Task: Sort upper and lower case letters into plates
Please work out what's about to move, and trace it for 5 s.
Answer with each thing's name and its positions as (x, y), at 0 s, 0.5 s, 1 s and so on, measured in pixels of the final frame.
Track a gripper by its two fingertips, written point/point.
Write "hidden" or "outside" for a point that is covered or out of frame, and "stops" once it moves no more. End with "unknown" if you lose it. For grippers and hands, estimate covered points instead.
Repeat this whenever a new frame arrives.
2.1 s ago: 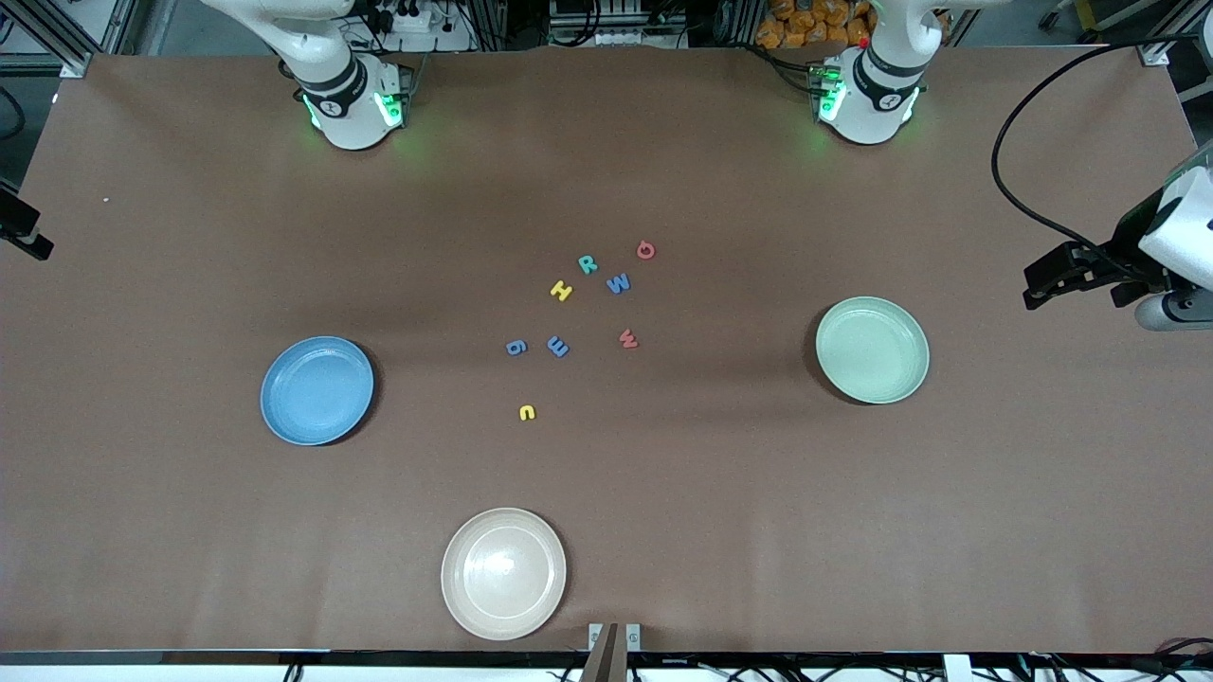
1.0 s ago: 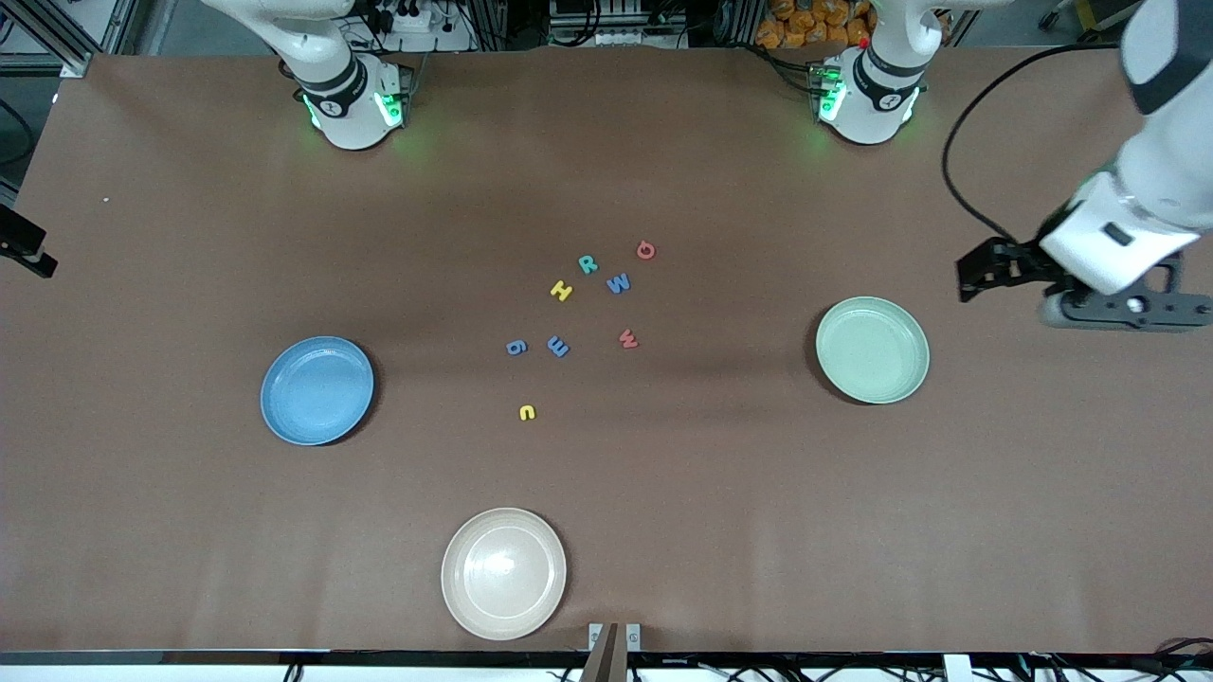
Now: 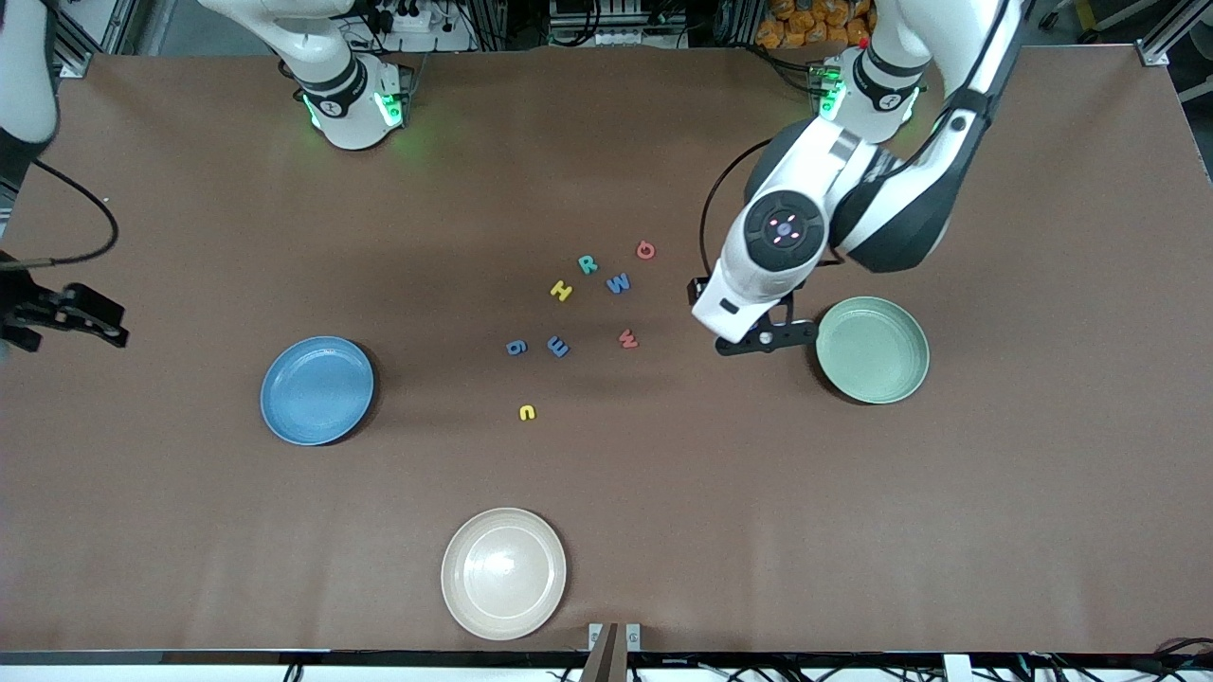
robot's left gripper: (713, 300)/(773, 290) (666, 303)/(715, 286) (625, 287)/(665, 263) (621, 264)/(659, 240) (631, 263)/(668, 238) (632, 263)/(667, 240) (631, 260)/(659, 241) (634, 258)/(652, 247) (638, 259)/(653, 250) (673, 276)/(689, 267) (726, 291)/(744, 286)
robot's right gripper: (41, 344)/(122, 340) (123, 378)/(196, 370) (145, 382)/(216, 371) (217, 402)/(282, 387) (276, 410)/(333, 395) (316, 416)/(373, 398) (341, 418)/(397, 399) (353, 419)/(407, 400) (437, 422)/(487, 399) (478, 431)/(524, 410) (497, 420)/(543, 405)

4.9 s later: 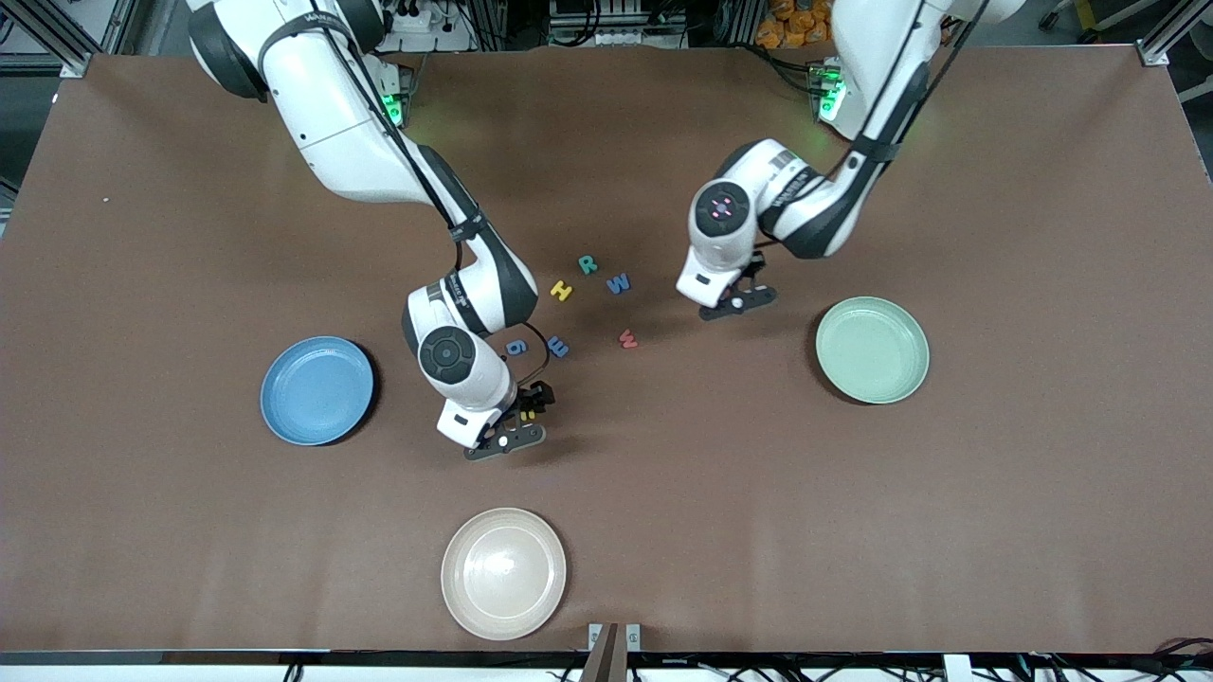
yellow lowercase letter u: (527, 411) (527, 411) (527, 411) hidden hidden hidden hidden (400, 447) hidden hidden hidden
robot's left gripper: (713, 287)/(731, 282) (789, 306)/(809, 305) (841, 322)/(862, 325) (830, 323)/(866, 329) (807, 320)/(857, 322) (752, 312)/(799, 299) (681, 293)/(722, 268) (627, 288)/(661, 256) (599, 280)/(633, 250) (601, 291)/(635, 264) (604, 292)/(634, 269)
robot's right gripper: (494, 422)/(540, 407) (503, 411)/(550, 398) (504, 413)/(551, 400) (499, 416)/(547, 403) (507, 416)/(540, 407) (515, 416)/(529, 413) (482, 439)/(496, 435) (370, 448)/(385, 443) (321, 426)/(335, 420) (307, 424)/(348, 406) (308, 430)/(356, 407)

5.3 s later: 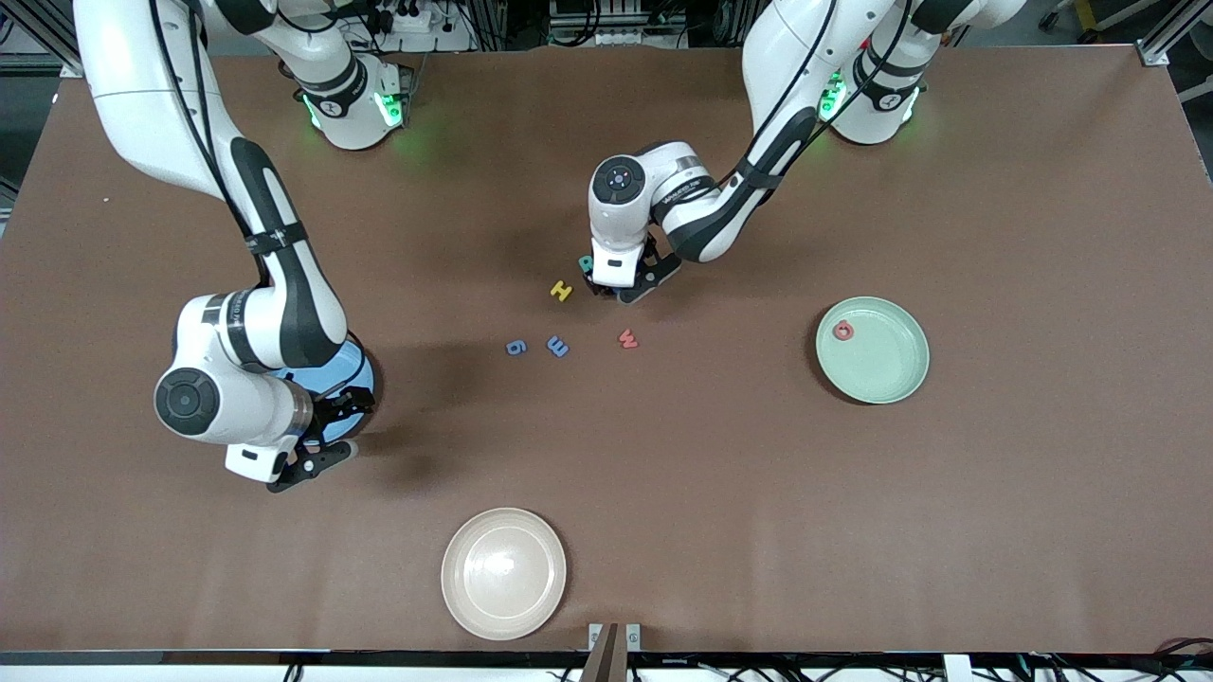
robot's left gripper: (605, 291)/(633, 270) (607, 290)/(625, 277) (608, 291)/(624, 280) (612, 300)/(628, 288) (612, 300)/(628, 288) (612, 300)/(628, 288) (613, 301)/(629, 290) (616, 301)/(632, 290) (620, 300)/(637, 290) (645, 298)/(664, 290) (658, 299)/(678, 292)
robot's right gripper: (319, 432)/(367, 408) (329, 432)/(376, 406) (332, 432)/(380, 405) (336, 431)/(383, 405) (340, 431)/(387, 404) (344, 430)/(391, 403) (352, 428)/(399, 401) (380, 423)/(428, 398) stops

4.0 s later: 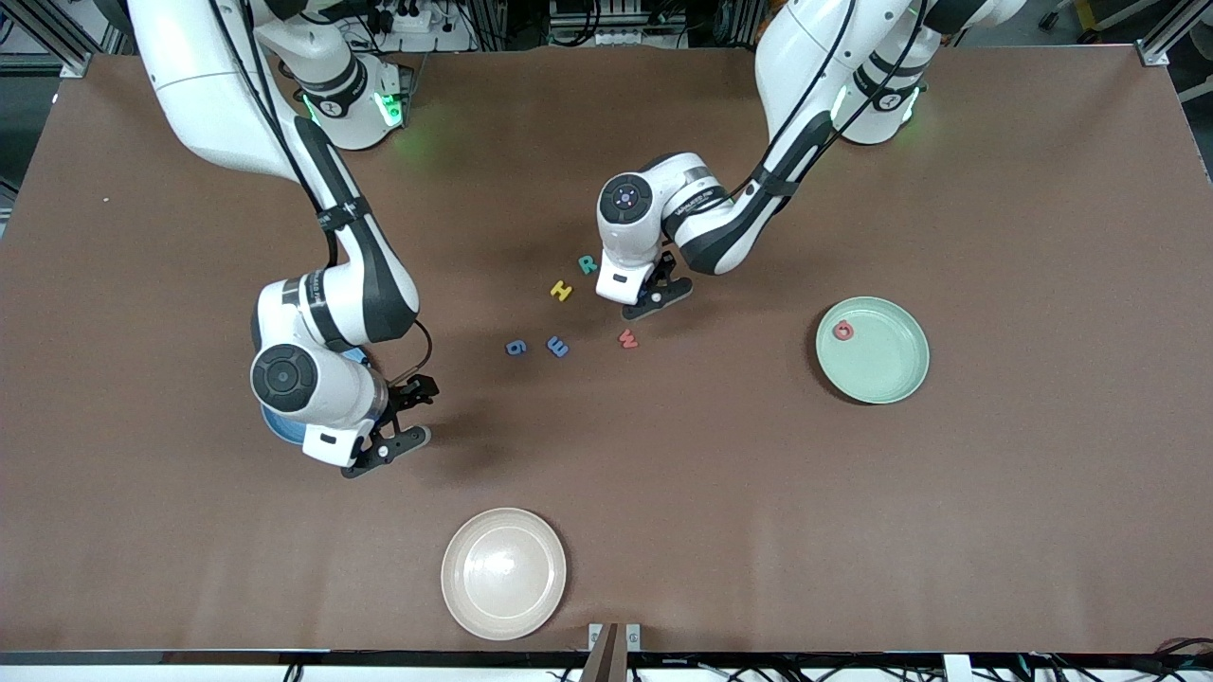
robot's left gripper: (616, 301)/(632, 290) (634, 298)/(653, 289) (658, 299)/(678, 292) (658, 299)/(678, 292) (699, 302)/(720, 295) (762, 313)/(784, 306) (771, 314)/(794, 308) (853, 331)/(877, 328) (870, 350)/(893, 348) (877, 352)/(910, 351) (850, 353)/(902, 348)
robot's right gripper: (379, 424)/(427, 399) (379, 424)/(427, 399) (378, 424)/(426, 399) (378, 424)/(426, 399) (378, 424)/(426, 399) (378, 424)/(426, 400) (378, 424)/(426, 400) (378, 424)/(426, 400) (380, 424)/(428, 400) (404, 415)/(453, 394) (441, 403)/(488, 383)

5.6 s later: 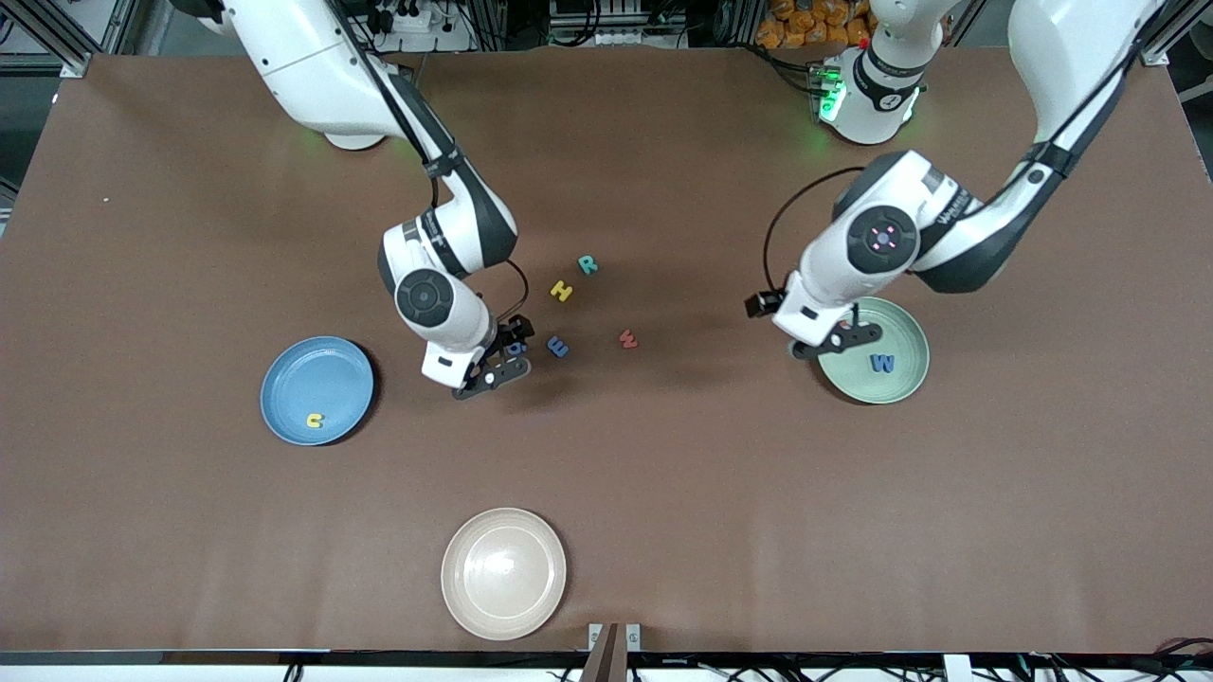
robot's left gripper: (758, 312)/(811, 299) (705, 284)/(755, 264) (676, 287)/(723, 260) (635, 297)/(681, 267) (639, 302)/(683, 272) (633, 297)/(678, 268) (592, 255)/(635, 227) (576, 265)/(611, 234) (579, 274)/(613, 243) stops
robot's right gripper: (476, 360)/(520, 341) (489, 349)/(534, 331) (490, 351)/(534, 334) (492, 352)/(534, 336) (505, 353)/(522, 346) (472, 380)/(490, 372) (379, 410)/(398, 400) (302, 420)/(321, 409) (294, 425)/(336, 399) (303, 425)/(350, 396) (333, 419)/(381, 392)

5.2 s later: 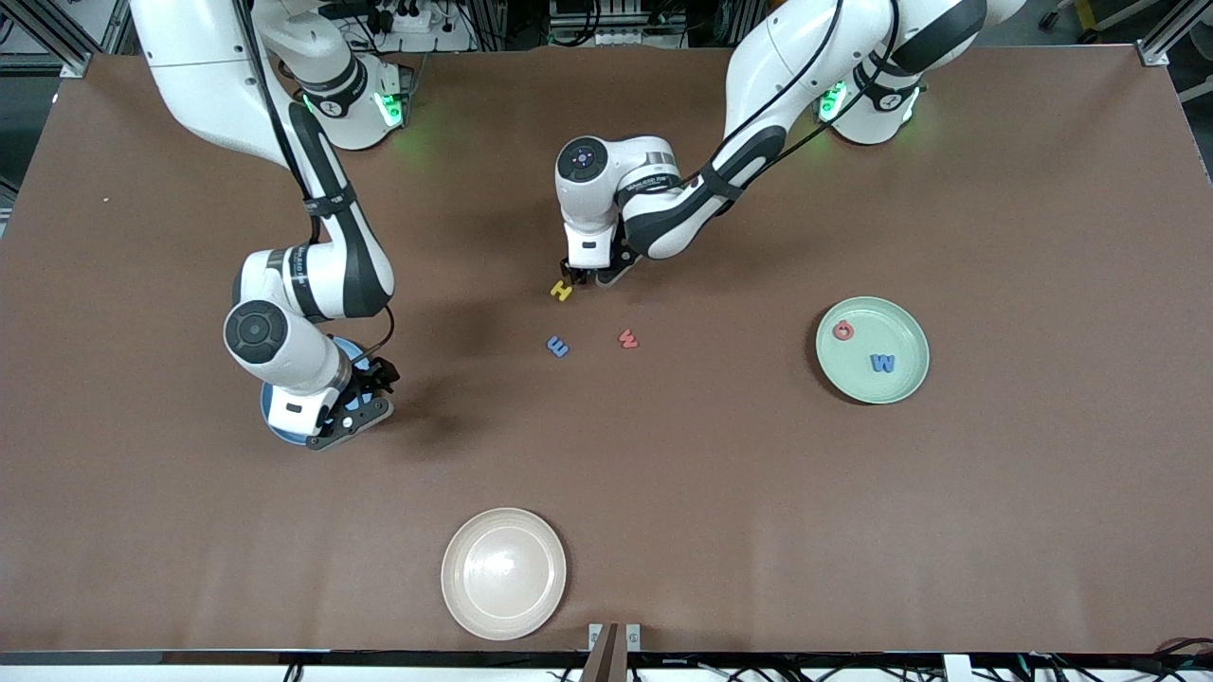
robot's left gripper: (581, 279)/(610, 252) (581, 278)/(603, 257) (581, 275)/(599, 257) (582, 272)/(595, 259) (582, 272)/(592, 263) (601, 289)/(611, 279) (692, 311)/(704, 302) (794, 323)/(808, 317) (908, 330)/(923, 327) (887, 329)/(901, 325) (866, 330)/(903, 321)
robot's right gripper: (340, 415)/(387, 389) (348, 412)/(396, 387) (351, 411)/(398, 386) (363, 407)/(411, 383) (391, 399)/(438, 375) (401, 396)/(448, 372) (475, 377)/(516, 347) (526, 367)/(566, 339) (537, 360)/(575, 332) stops

